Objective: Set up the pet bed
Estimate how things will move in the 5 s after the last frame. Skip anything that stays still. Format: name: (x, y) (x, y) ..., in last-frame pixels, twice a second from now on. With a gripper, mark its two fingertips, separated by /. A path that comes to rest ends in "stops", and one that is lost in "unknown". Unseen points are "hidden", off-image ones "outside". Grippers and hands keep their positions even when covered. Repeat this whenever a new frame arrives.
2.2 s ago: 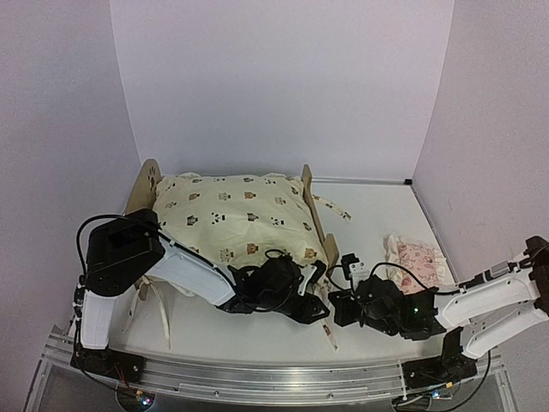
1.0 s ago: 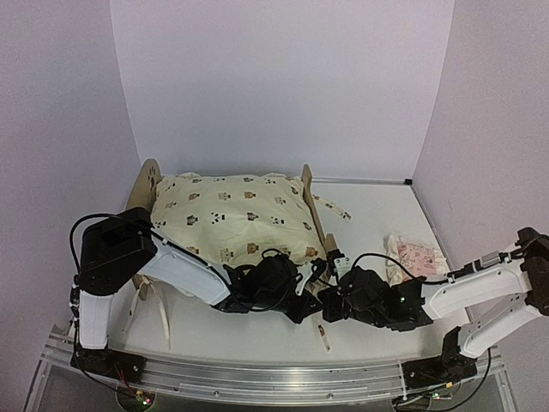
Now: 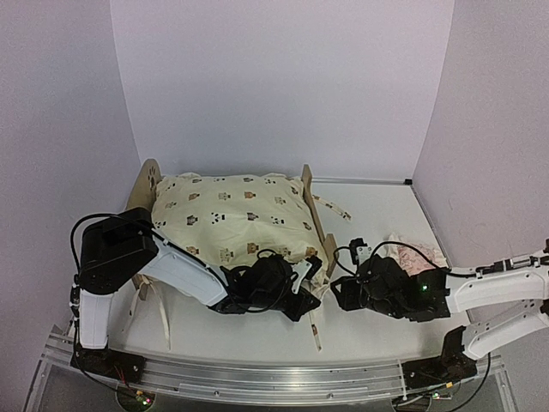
robot's left gripper: (318, 303)/(318, 303) (318, 303)/(318, 303) (316, 304)/(316, 304) (303, 303)/(315, 310) (306, 314)/(325, 325) (306, 322)/(317, 329) (296, 319)/(296, 319) (282, 308)/(282, 308) (284, 307)/(284, 307) (265, 308)/(269, 309) (218, 308)/(232, 313)
robot's right gripper: (332, 285)/(345, 284) (331, 296)/(348, 295) (328, 295)/(339, 295) (331, 295)/(331, 295) (330, 296)/(330, 296) (331, 296)/(331, 296) (336, 291)/(336, 291) (361, 268)/(361, 268) (377, 227)/(378, 227) (361, 223)/(366, 222) (320, 205)/(335, 207)

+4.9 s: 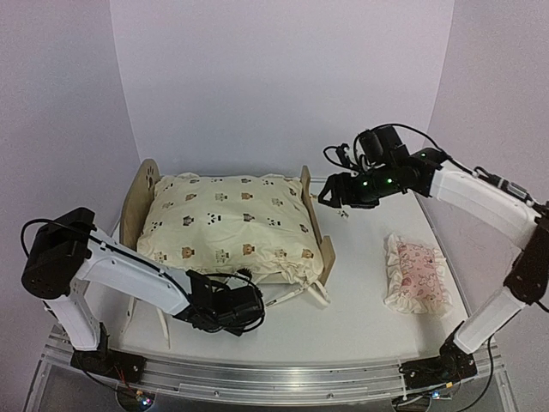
wooden pet bed frame: (226, 232) (226, 232) (238, 228) (267, 232) (296, 235) (314, 237) (314, 237) (308, 238) (245, 245) (215, 248) (215, 248)
cream animal-print cushion with ties: (230, 228) (230, 228) (245, 227) (271, 230) (297, 232) (312, 233) (312, 233) (306, 235) (246, 246) (218, 250) (219, 250)
small pink ruffled pillow: (418, 274) (418, 274) (418, 274) (425, 278) (432, 282) stops
robot's left gripper: (227, 310)/(242, 316) (194, 286)/(206, 289) (196, 274)/(207, 277) (216, 257)/(226, 259) (219, 251)/(228, 253) (209, 230)/(220, 232) (200, 242)/(211, 244) (200, 248)/(210, 250) (186, 242)/(198, 244) (173, 234)/(185, 236) (174, 238)/(186, 240)
robot's right gripper: (320, 199)/(342, 201) (314, 229)/(318, 231) (317, 254)/(320, 256) (297, 294)/(304, 295) (288, 264)/(314, 275) (290, 255)/(318, 260) (374, 199)/(393, 209) (376, 230)/(386, 234) (321, 261)/(331, 264) (300, 233)/(327, 229) (293, 186)/(315, 173)

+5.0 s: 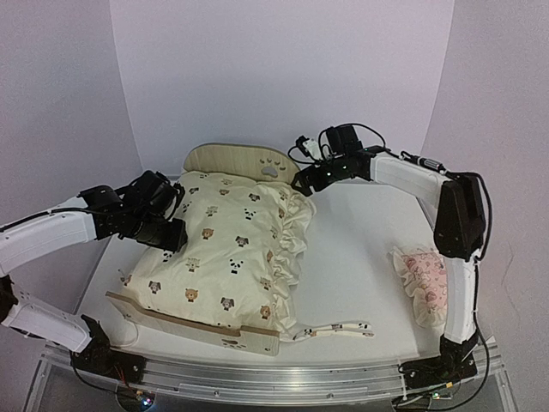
wooden pet bed frame: (215, 248) (215, 248) (210, 246) (220, 233) (263, 228) (310, 226) (318, 226) stops
cream animal-print cushion with ties: (219, 250) (219, 250) (215, 246) (224, 232) (262, 229) (306, 225) (313, 223) stops
robot's left gripper: (174, 238)/(186, 240) (178, 240)/(190, 242) (179, 241)/(191, 243) (180, 243)/(192, 245) (182, 227)/(197, 230) (174, 216)/(209, 221) (179, 227)/(208, 231) (185, 228)/(211, 230) (165, 233)/(190, 233) stops
robot's right gripper: (293, 186)/(315, 173) (283, 178)/(295, 169) (277, 164)/(281, 159) (293, 163)/(295, 162) (344, 186)/(347, 185) (403, 219)/(406, 219) (396, 212)/(423, 214) (317, 196)/(345, 189) (223, 245)/(245, 228) (227, 250)/(241, 234) (237, 247)/(239, 245)

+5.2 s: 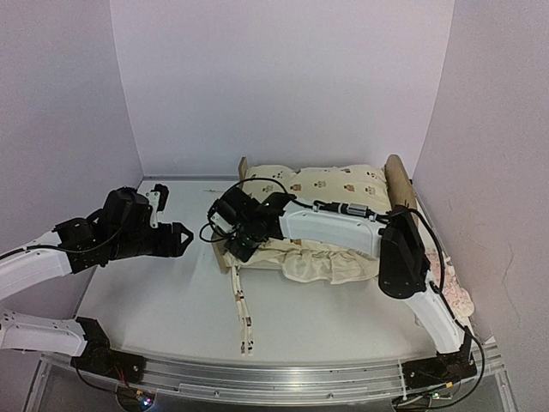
cream animal-print cushion with ties: (315, 223) (323, 217) stops
robot's left gripper: (168, 236)/(192, 237) (192, 239)/(209, 243) (222, 254)/(236, 261) (241, 246)/(254, 252) (249, 241)/(253, 243) (249, 241)/(249, 241) (244, 237)/(248, 238) (238, 233)/(245, 237) (243, 236)/(243, 236) (249, 204)/(249, 204) (245, 187)/(245, 187)
robot's right gripper: (242, 244)/(242, 243) (256, 202)/(257, 201) (264, 194)/(264, 194) (265, 196)/(266, 196) stops

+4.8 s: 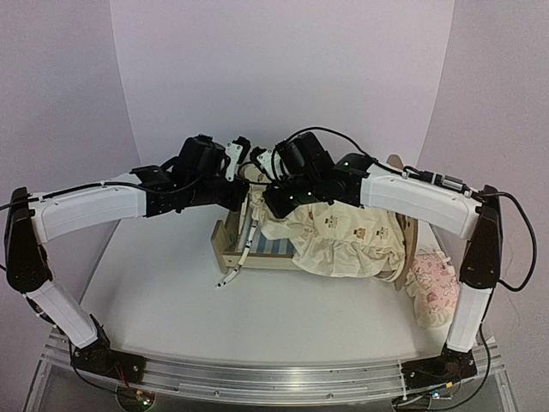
robot's left gripper: (247, 189)/(247, 189) (241, 196)/(241, 196) (234, 215)/(238, 216) (218, 227)/(239, 232) (209, 234)/(225, 237) (216, 235)/(218, 236) (213, 233)/(216, 234) (213, 220)/(215, 221) (211, 222)/(213, 223) (211, 222)/(213, 223) (212, 217)/(214, 218)
robot's right gripper: (267, 198)/(268, 198) (267, 199)/(267, 199) (264, 203)/(264, 203) (260, 207)/(260, 206) (264, 203)/(264, 202) (263, 209)/(263, 208) (267, 200)/(268, 200) (263, 190)/(264, 189) (248, 220)/(262, 205) (238, 230)/(256, 217) (215, 293)/(230, 278)

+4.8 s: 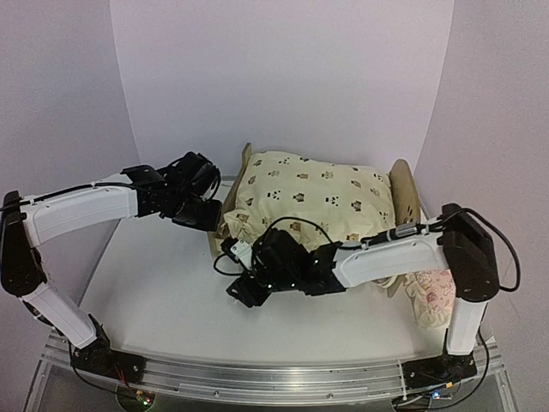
wooden pet bed frame: (319, 221) (319, 217) (319, 217) (319, 217) (319, 217) (319, 217) (318, 218) (319, 220) (319, 225) (319, 230) (319, 232)
robot's left gripper: (212, 219)/(214, 220) (213, 212)/(215, 212) (212, 213)/(214, 213) (212, 212)/(214, 212) (212, 212)/(214, 212) (210, 211)/(213, 211) (210, 210)/(213, 211) (211, 217)/(213, 218) (210, 231)/(213, 231) (210, 238)/(212, 239) (205, 237)/(218, 240)
robot's right gripper: (229, 290)/(243, 275) (217, 280)/(233, 266) (214, 261)/(231, 249) (218, 258)/(234, 248) (218, 253)/(230, 245) (223, 246)/(228, 243) (228, 249)/(228, 249) (221, 271)/(221, 271) (223, 283)/(223, 283) (229, 295)/(229, 295) (240, 306)/(246, 303)

